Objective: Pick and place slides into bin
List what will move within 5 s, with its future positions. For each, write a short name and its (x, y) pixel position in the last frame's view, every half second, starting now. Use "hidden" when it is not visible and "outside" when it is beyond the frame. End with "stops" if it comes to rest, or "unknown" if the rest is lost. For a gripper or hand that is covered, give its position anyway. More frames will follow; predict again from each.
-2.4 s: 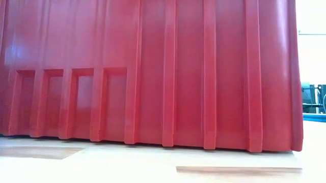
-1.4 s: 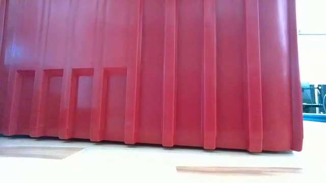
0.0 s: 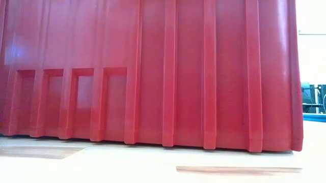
red plastic bin: (152, 72) (152, 72) (152, 72) (152, 72) (152, 72) (152, 72) (151, 72) (147, 72) (139, 73) (133, 75) (123, 79)

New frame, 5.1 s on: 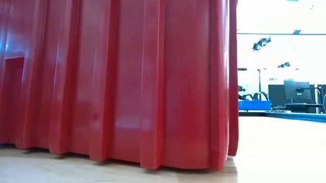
red plastic bin: (121, 79) (116, 80) (113, 80) (113, 80) (123, 80) (148, 78) (168, 77) (168, 77) (168, 77) (168, 77) (167, 74)

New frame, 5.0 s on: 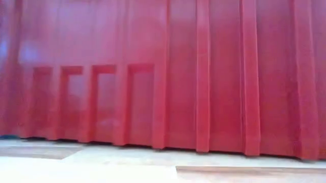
red plastic bin: (167, 74) (167, 71) (160, 69) (153, 68) (150, 68) (151, 68) (156, 68) (159, 68) stops

